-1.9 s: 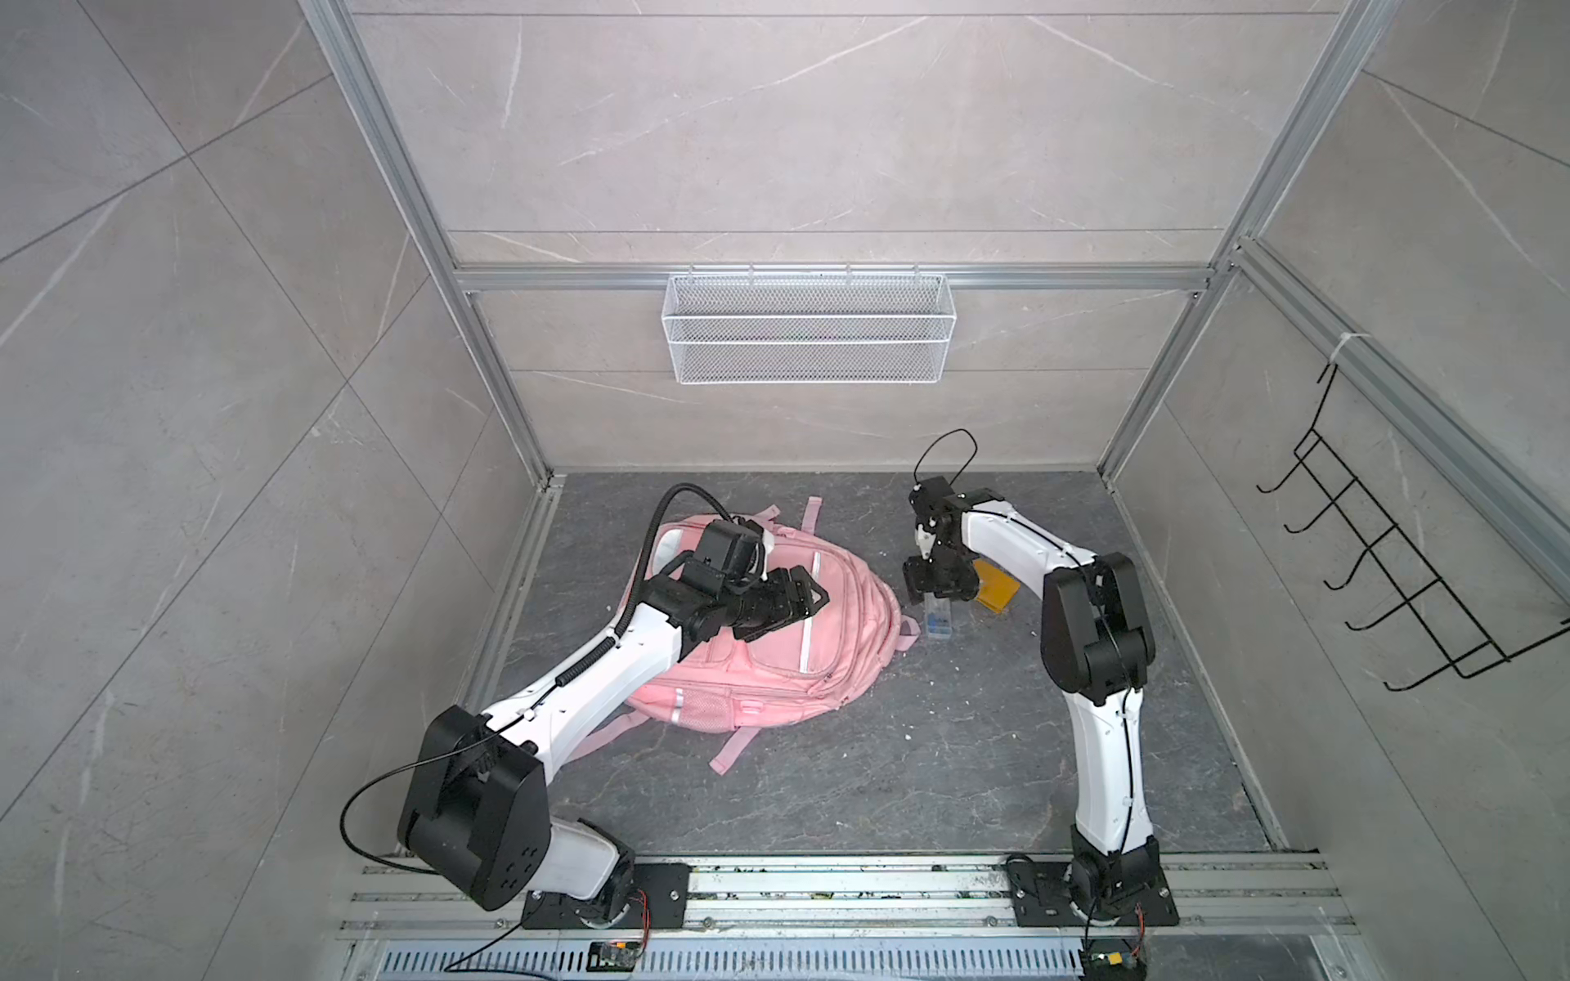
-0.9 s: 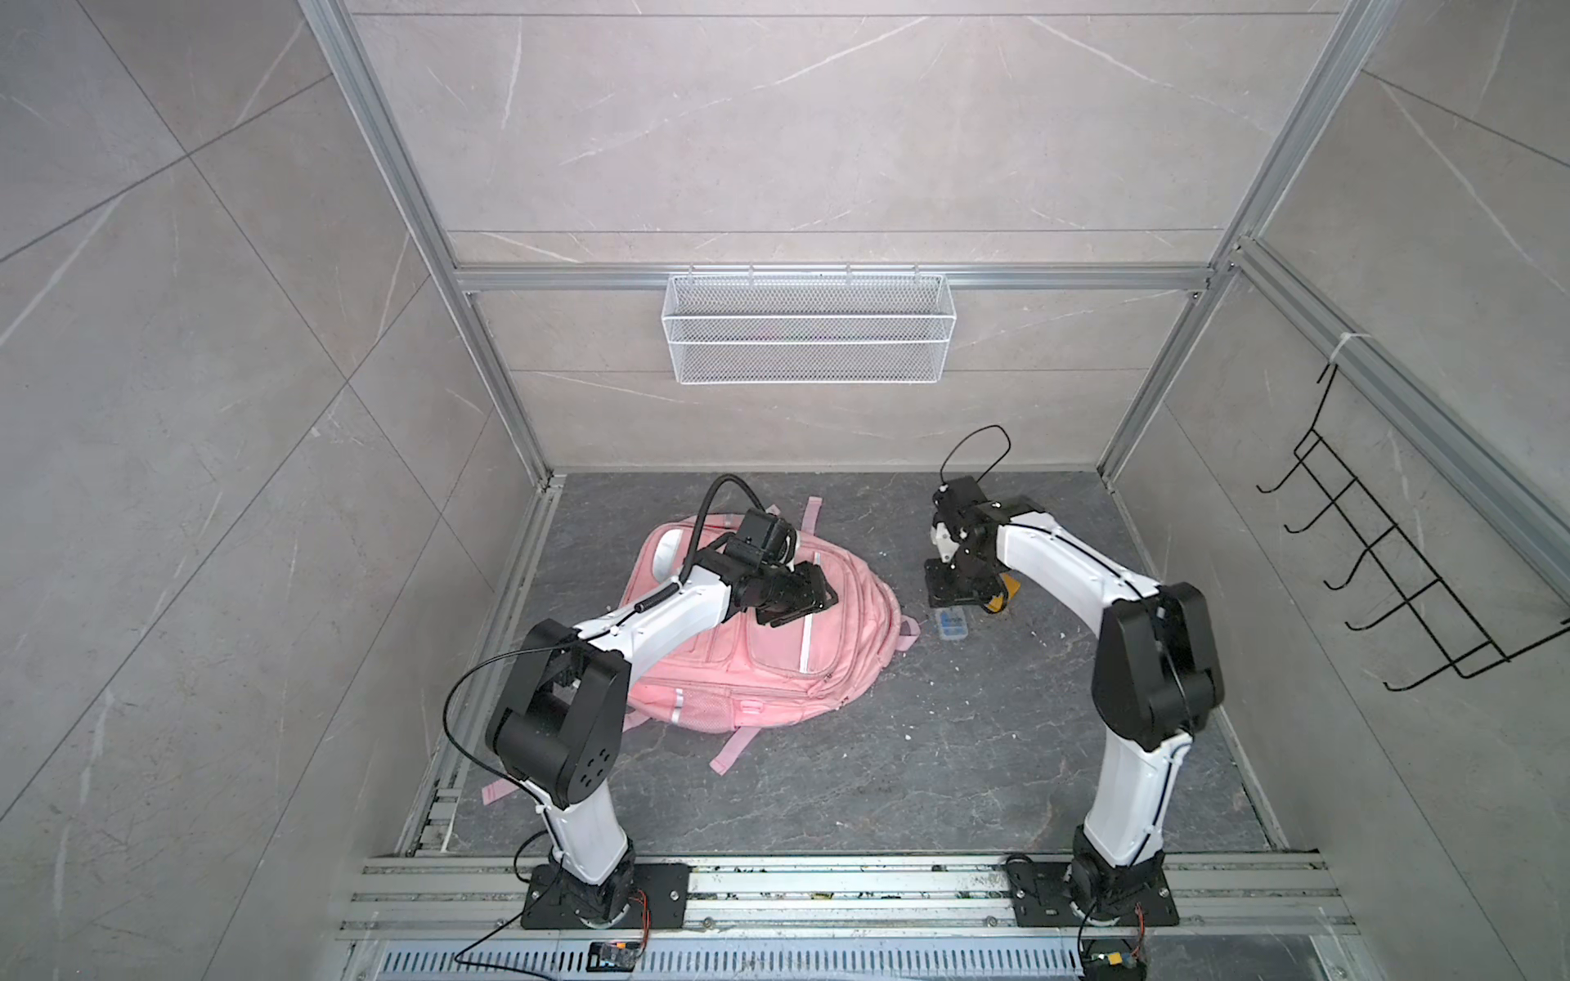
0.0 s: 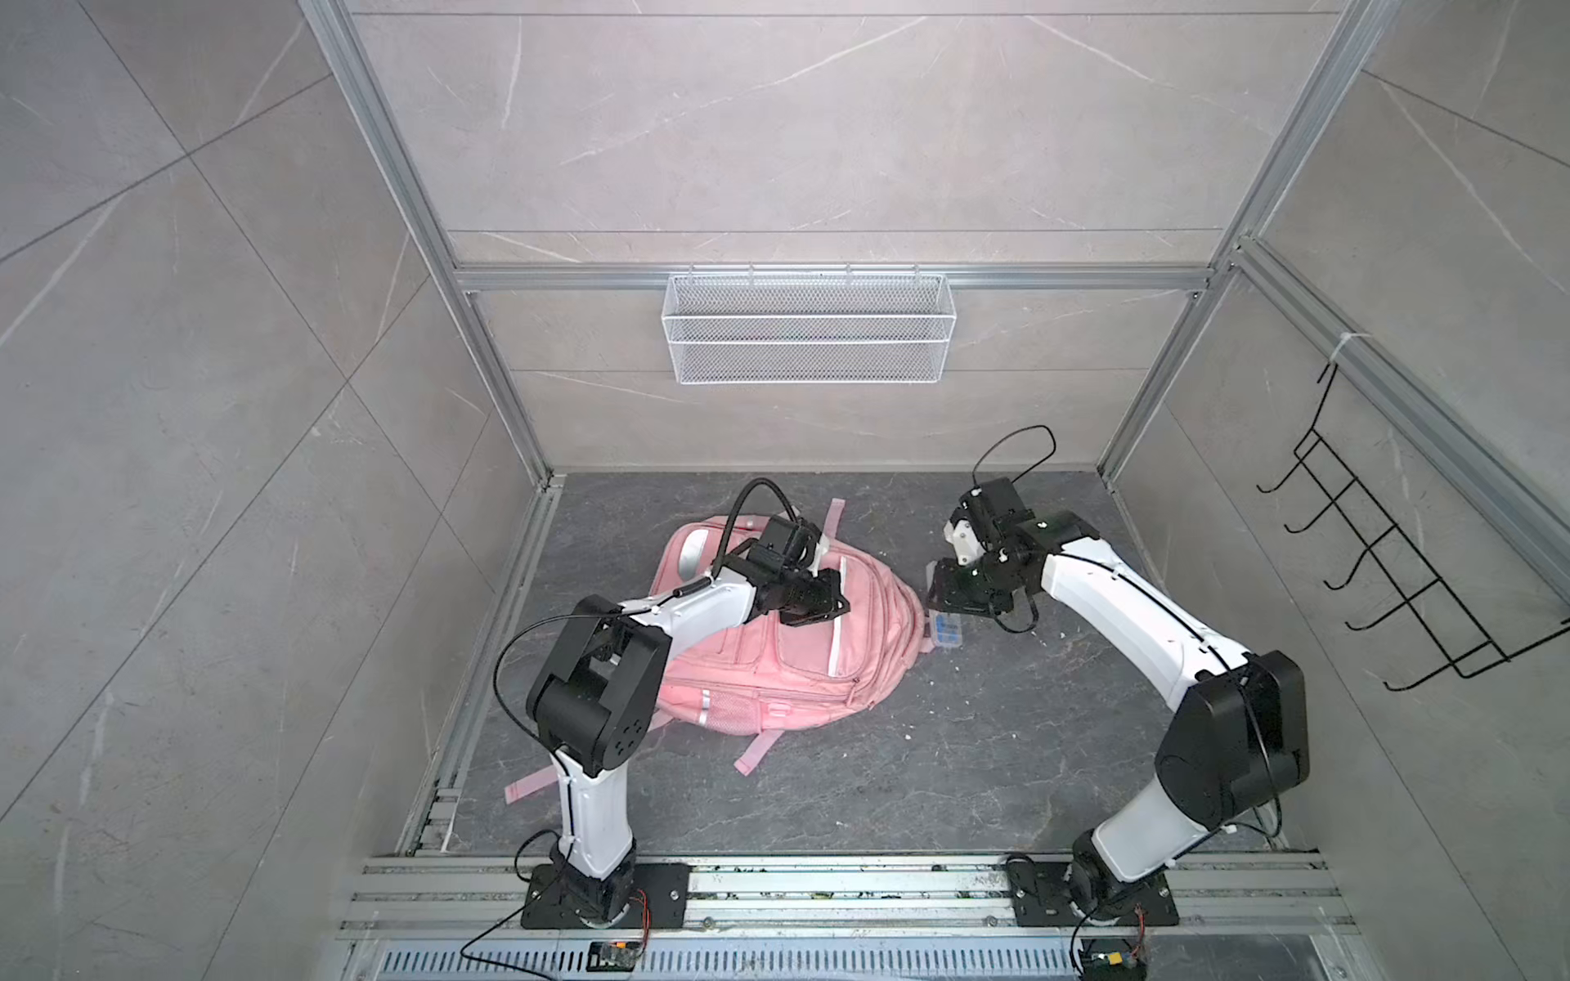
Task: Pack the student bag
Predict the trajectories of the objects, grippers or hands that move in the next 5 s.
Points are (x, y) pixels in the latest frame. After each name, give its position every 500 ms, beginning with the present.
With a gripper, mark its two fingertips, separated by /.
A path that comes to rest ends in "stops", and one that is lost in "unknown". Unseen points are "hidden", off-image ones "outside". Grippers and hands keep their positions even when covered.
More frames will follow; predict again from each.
clear case with blue label: (945, 606) (883, 598) hidden hidden hidden hidden hidden hidden hidden hidden hidden
yellow wallet: hidden (984, 584) hidden (984, 584) (984, 584) (984, 584) (984, 584) (990, 597) (991, 616) (995, 575) (932, 551)
robot's left gripper: (853, 606)/(853, 606) (837, 587)/(838, 587) (834, 578)/(834, 578) (822, 578)/(822, 578) (823, 590)/(823, 590) (793, 618)/(838, 606) (831, 561)/(879, 555) (863, 536)/(905, 527) (871, 543)/(912, 534) (876, 562)/(913, 551) (890, 546)/(916, 530)
robot's right gripper: (929, 604)/(953, 607) (872, 595)/(893, 601) (821, 593)/(847, 606) (883, 563)/(923, 577) (968, 541)/(1010, 552) (988, 555)/(1027, 563) (988, 572)/(1018, 579) (996, 593)/(1013, 596) (1011, 617)/(1013, 618) (1022, 576)/(1024, 576) (958, 554)/(959, 555)

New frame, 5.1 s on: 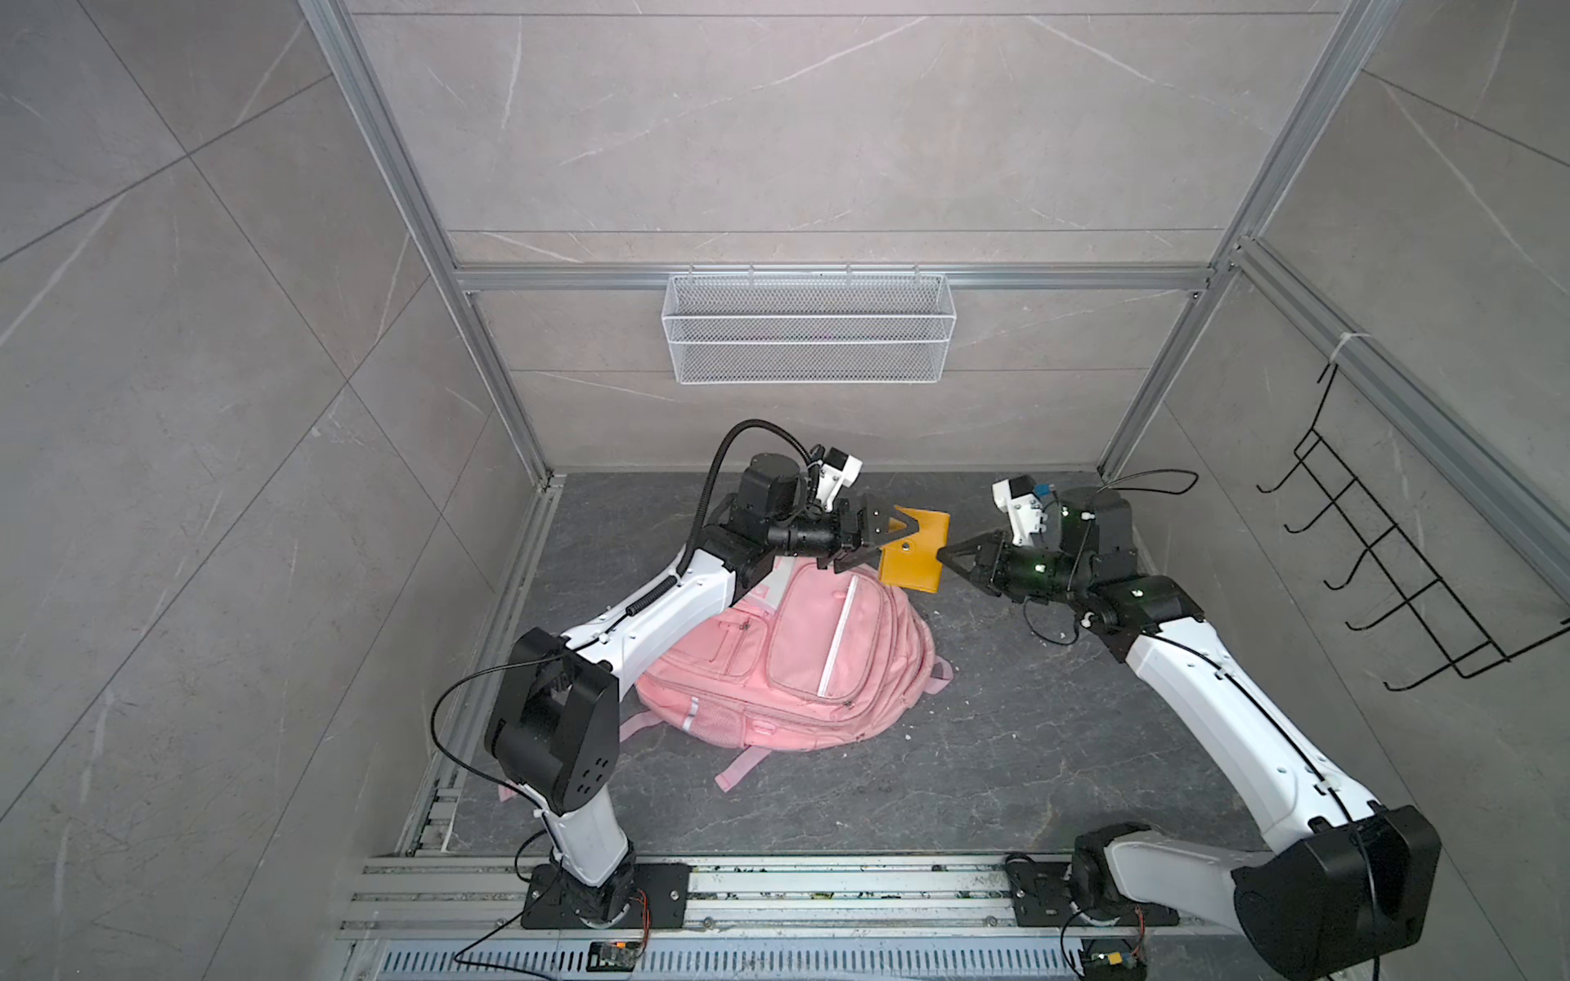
yellow wallet: (915, 549) (889, 545) (866, 540) (859, 540) (909, 567) (973, 614) (967, 640) (930, 633) hidden hidden hidden
robot's left gripper: (892, 546)/(917, 528) (898, 545)/(900, 542) (877, 542)/(878, 541) (872, 546)/(872, 545) (841, 568)/(862, 554) (834, 630)/(861, 623) (860, 630)/(862, 629) (863, 613)/(863, 613) (860, 600)/(860, 600) (850, 589)/(850, 589) (840, 588)/(840, 588)
robot's right gripper: (939, 554)/(940, 555) (910, 553)/(911, 554) (883, 557)/(901, 573) (850, 559)/(853, 563) (886, 584)/(889, 585) (969, 633)/(973, 636) (960, 653)/(965, 656) (936, 644)/(939, 646) (851, 633)/(854, 635) (833, 614)/(852, 627) (871, 619)/(904, 628)

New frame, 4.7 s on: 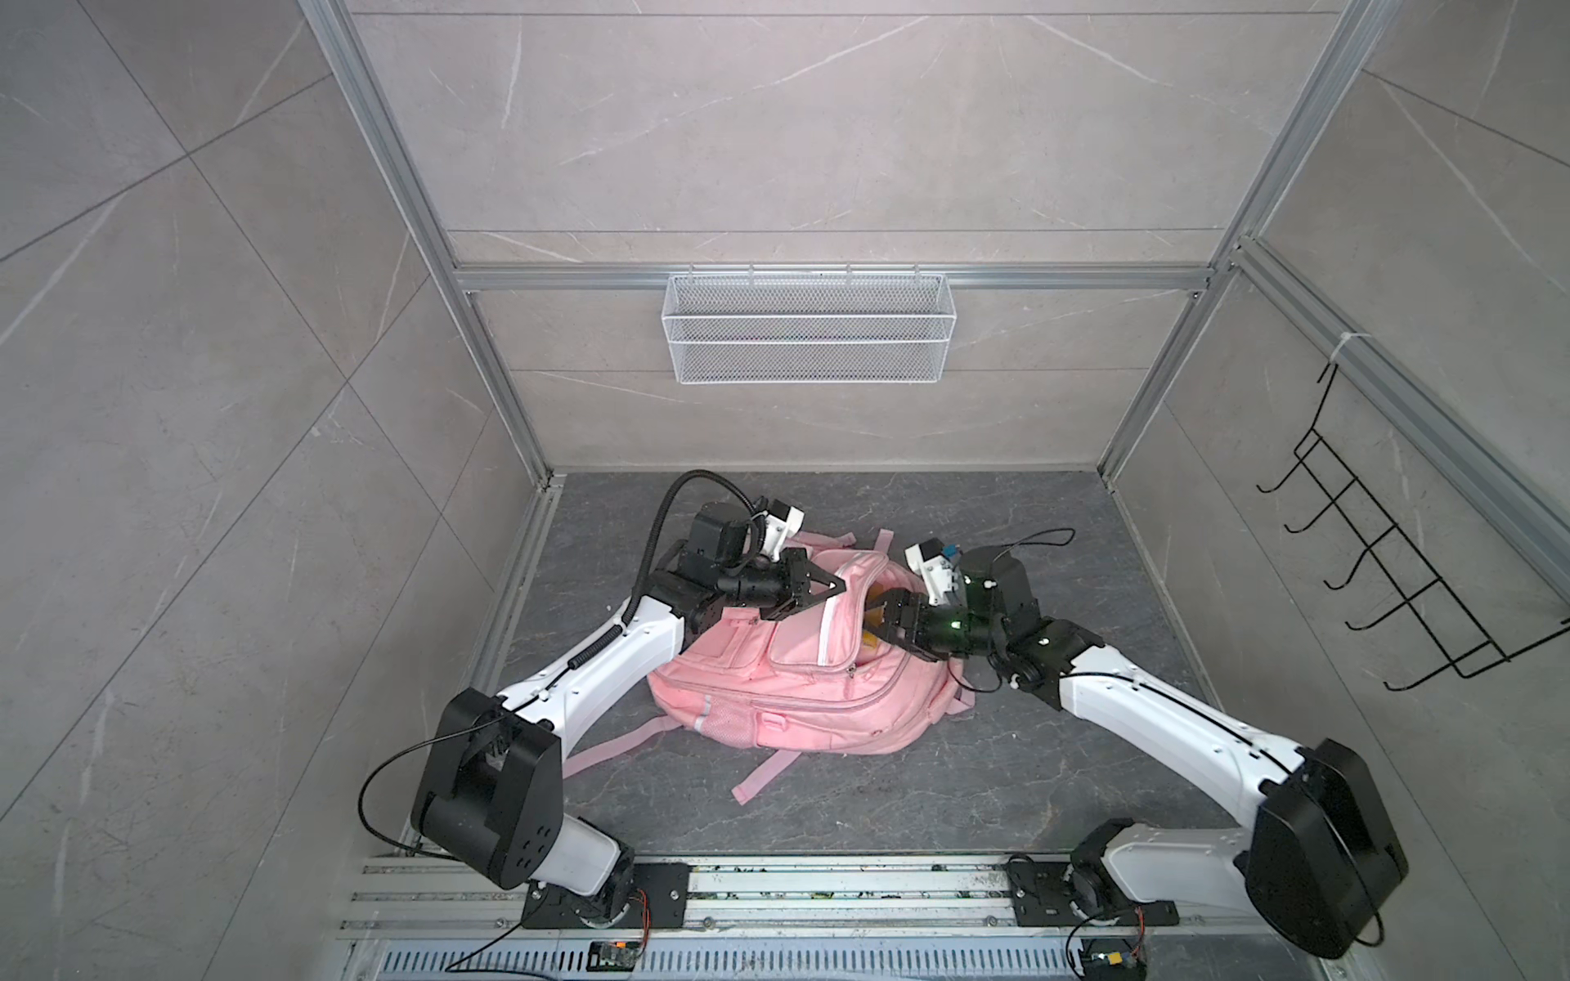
robot's left gripper: (844, 586)/(844, 586) (842, 599)/(849, 596) (792, 635)/(822, 625) (787, 670)/(813, 660) (791, 672)/(814, 662) (798, 676)/(798, 676) stops
robot's right gripper: (849, 615)/(876, 630) (888, 632)/(923, 636) (860, 719)/(901, 711) (851, 728)/(878, 723) (858, 728)/(862, 727) (864, 722)/(867, 722) (915, 687)/(917, 687) (900, 682)/(925, 672) (861, 755)/(891, 738) (848, 744)/(865, 736) (873, 724)/(876, 723)

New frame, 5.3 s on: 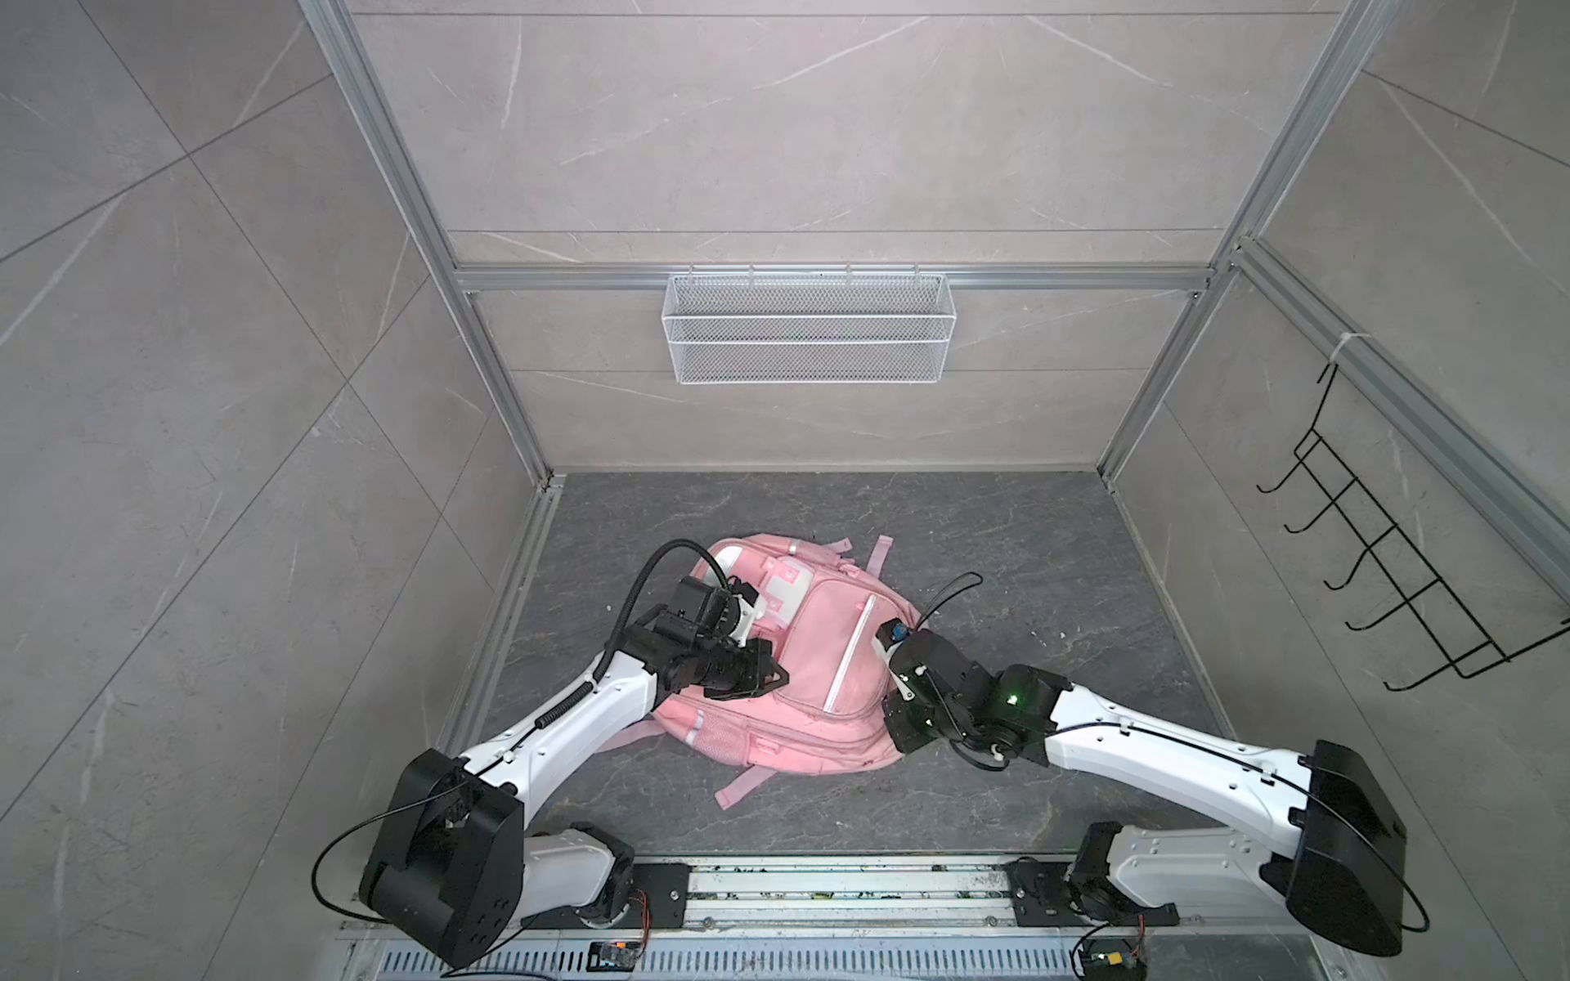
robot's left gripper: (785, 679)/(786, 678) (785, 683)/(786, 683) (794, 697)/(795, 697) (796, 708)/(797, 708) (791, 708)/(796, 710) (752, 669)/(801, 680) (644, 640)/(703, 621) (579, 646)/(639, 623) (578, 635)/(638, 620) (583, 620)/(641, 607) (589, 615)/(647, 605)
robot's right gripper: (889, 709)/(891, 707) (908, 665)/(911, 664) (914, 628)/(916, 626) (893, 613)/(895, 611) (899, 595)/(922, 581) (973, 608)/(1042, 598) (1055, 649)/(1129, 673) (1035, 631)/(1103, 651) (1044, 608)/(1107, 632) (1018, 593)/(1078, 607) (1003, 597)/(1062, 604)

